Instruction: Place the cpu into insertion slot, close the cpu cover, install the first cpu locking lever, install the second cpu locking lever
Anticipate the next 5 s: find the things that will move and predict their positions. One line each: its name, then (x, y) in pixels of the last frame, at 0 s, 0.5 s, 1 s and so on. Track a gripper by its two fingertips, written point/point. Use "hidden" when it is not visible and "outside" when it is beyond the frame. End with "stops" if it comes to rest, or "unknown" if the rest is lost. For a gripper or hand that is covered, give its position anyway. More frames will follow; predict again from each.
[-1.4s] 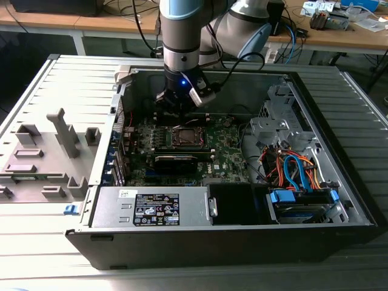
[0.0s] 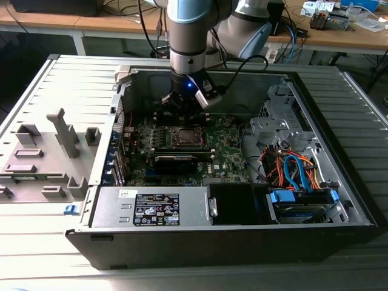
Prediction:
gripper: (186, 125)/(186, 125) (187, 126)/(187, 126) (188, 127)/(188, 127) (190, 127)/(189, 127) (192, 127)/(192, 127) (194, 127)/(193, 127) (194, 124)/(194, 124) (194, 123)/(194, 123) (194, 127)/(194, 127) stops

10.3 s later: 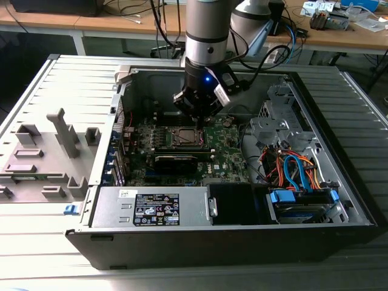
gripper: (200, 128)/(200, 128) (200, 130)/(200, 130) (201, 131)/(200, 131) (200, 134)/(200, 134) (200, 137)/(200, 137) (200, 141)/(200, 141) (199, 137)/(199, 137) (198, 139)/(198, 139) (192, 141)/(192, 141) (186, 140)/(186, 140) (183, 141)/(183, 142)

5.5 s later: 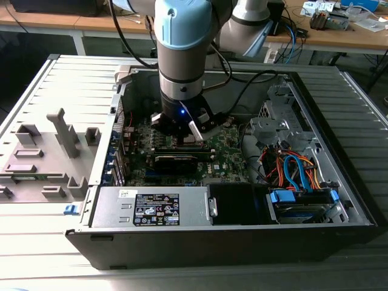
gripper: (181, 143)/(181, 143) (178, 142)/(177, 142) (174, 143)/(174, 143) (173, 146)/(173, 146) (171, 147)/(171, 147) stops

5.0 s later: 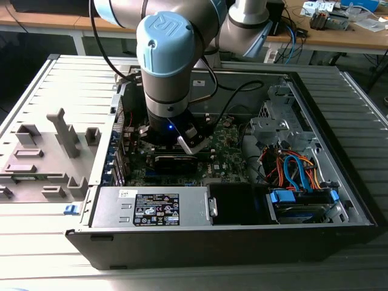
gripper: (170, 148)/(170, 148) (170, 148)/(170, 148) (170, 146)/(170, 146) (170, 147)/(170, 147) (170, 145)/(170, 145) (170, 146)/(170, 146) (171, 144)/(171, 144) (175, 142)/(175, 142) (177, 138)/(177, 138) (178, 136)/(178, 136) (179, 133)/(179, 133)

